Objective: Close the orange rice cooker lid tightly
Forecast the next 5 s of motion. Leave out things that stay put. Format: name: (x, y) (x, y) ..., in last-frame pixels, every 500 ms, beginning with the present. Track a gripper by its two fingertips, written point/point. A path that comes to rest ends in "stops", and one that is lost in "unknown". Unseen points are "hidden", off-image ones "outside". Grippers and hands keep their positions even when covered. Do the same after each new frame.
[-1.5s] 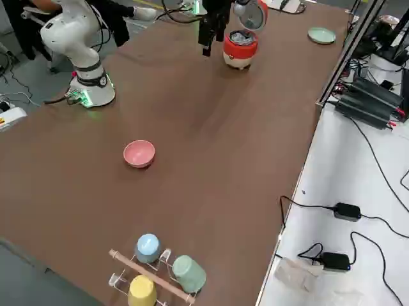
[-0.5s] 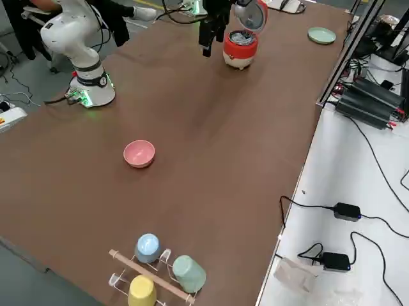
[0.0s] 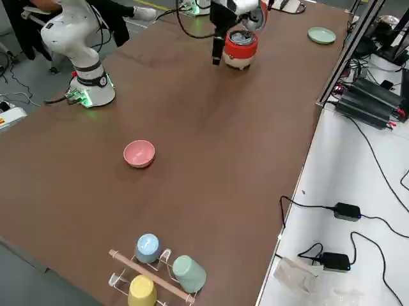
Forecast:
orange rice cooker lid: (254, 15) (250, 22) (246, 28) (243, 32) stops
robot's left gripper: (273, 11)/(273, 11) (260, 13)/(260, 13) (250, 19)/(250, 19) (250, 32)/(250, 32) (251, 33)/(251, 33) (268, 11)/(267, 5) outside outside outside outside outside
robot's right gripper: (217, 64)/(220, 47) (227, 81)/(220, 61) (242, 95)/(227, 79) (256, 94)/(239, 85) (258, 79)/(242, 70) (249, 74)/(234, 65) (242, 64)/(228, 58) (239, 62)/(228, 57) (236, 63)/(226, 57) (234, 61)/(224, 56) (233, 59)/(223, 54)

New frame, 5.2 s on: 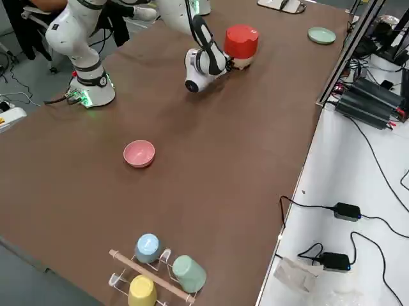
robot's right gripper: (233, 59)/(223, 53) (234, 59)/(224, 53) (235, 60)/(225, 54) (235, 58)/(225, 53) (235, 58)/(227, 54) (235, 58)/(228, 54) (234, 58)/(229, 55) (237, 59)/(228, 54) (242, 62)/(229, 54) (251, 67)/(235, 63) (254, 92)/(240, 82)

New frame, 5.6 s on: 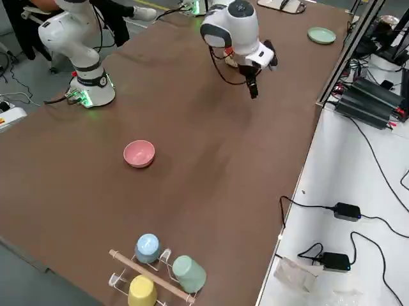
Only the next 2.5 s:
robot's right gripper: (254, 97)/(250, 80) (247, 90)/(249, 72) (243, 80)/(247, 63) (227, 75)/(233, 57) (215, 65)/(222, 51) (203, 63)/(212, 49)

